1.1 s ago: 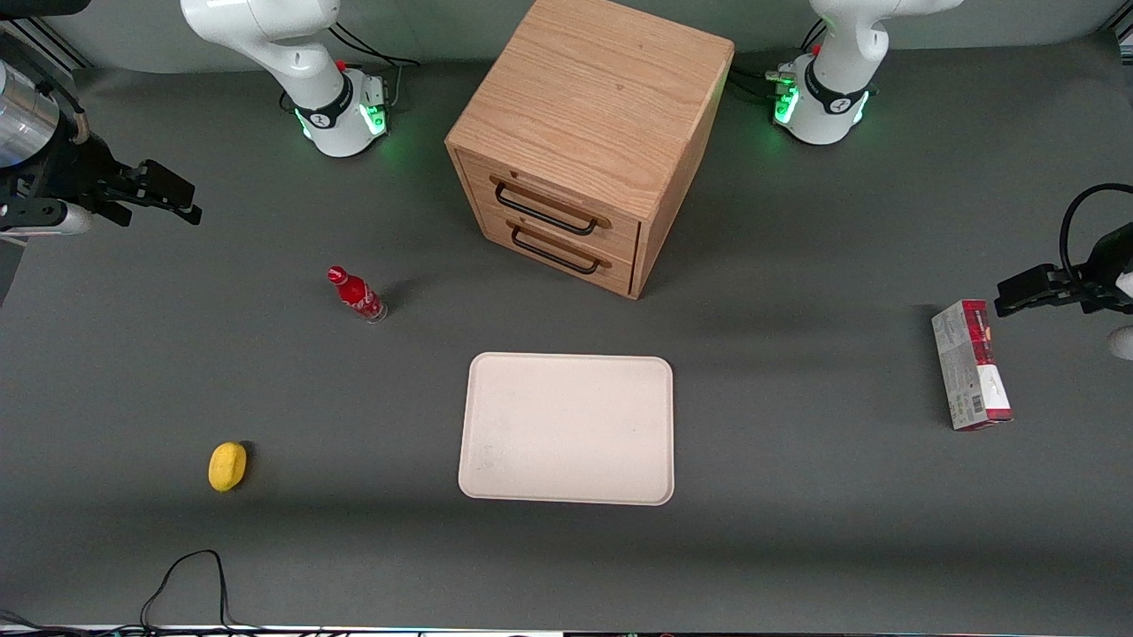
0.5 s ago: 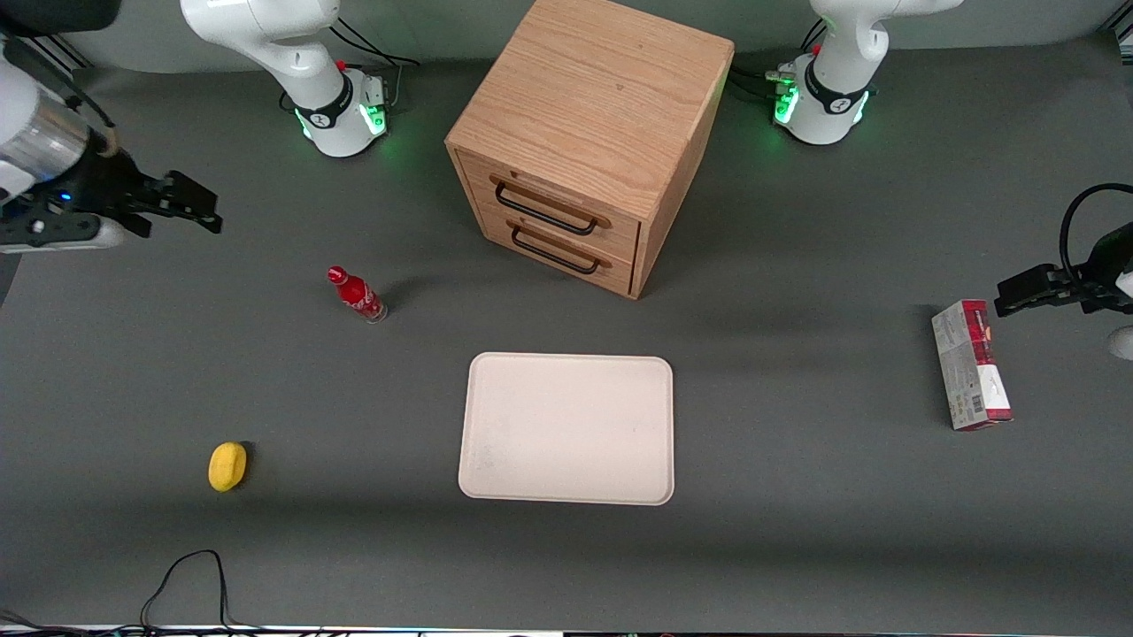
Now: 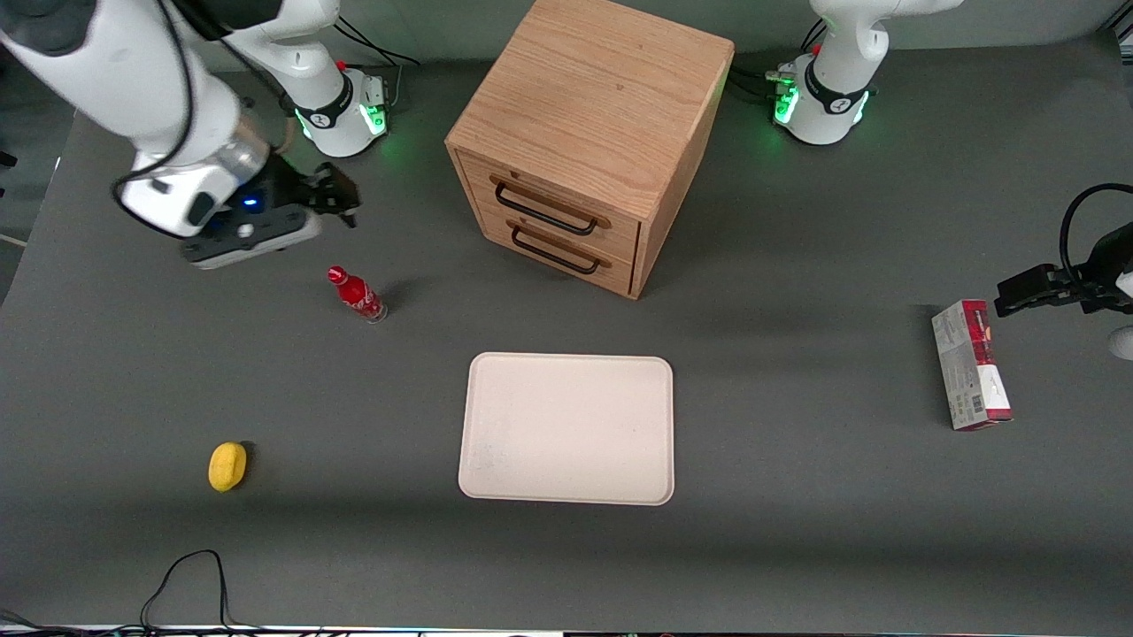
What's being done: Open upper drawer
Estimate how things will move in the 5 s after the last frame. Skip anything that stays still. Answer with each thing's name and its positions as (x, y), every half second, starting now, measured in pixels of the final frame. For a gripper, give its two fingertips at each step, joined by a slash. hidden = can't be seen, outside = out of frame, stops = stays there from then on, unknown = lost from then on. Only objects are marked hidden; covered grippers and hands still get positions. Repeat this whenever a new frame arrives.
upper wooden drawer with black handle: (581, 149) (581, 149) (581, 149) (581, 149) (581, 149) (581, 149) (576, 159) (559, 189) (536, 231) (521, 257) (514, 269)
gripper: (283, 244)/(349, 223) (423, 197)/(470, 151) (486, 213)/(516, 159) (522, 234)/(547, 182) (520, 251)/(545, 200) (519, 265)/(543, 215) (518, 274)/(541, 224) (496, 308)/(519, 258) (450, 363)/(481, 315) (434, 385)/(469, 338) (378, 410)/(423, 360)

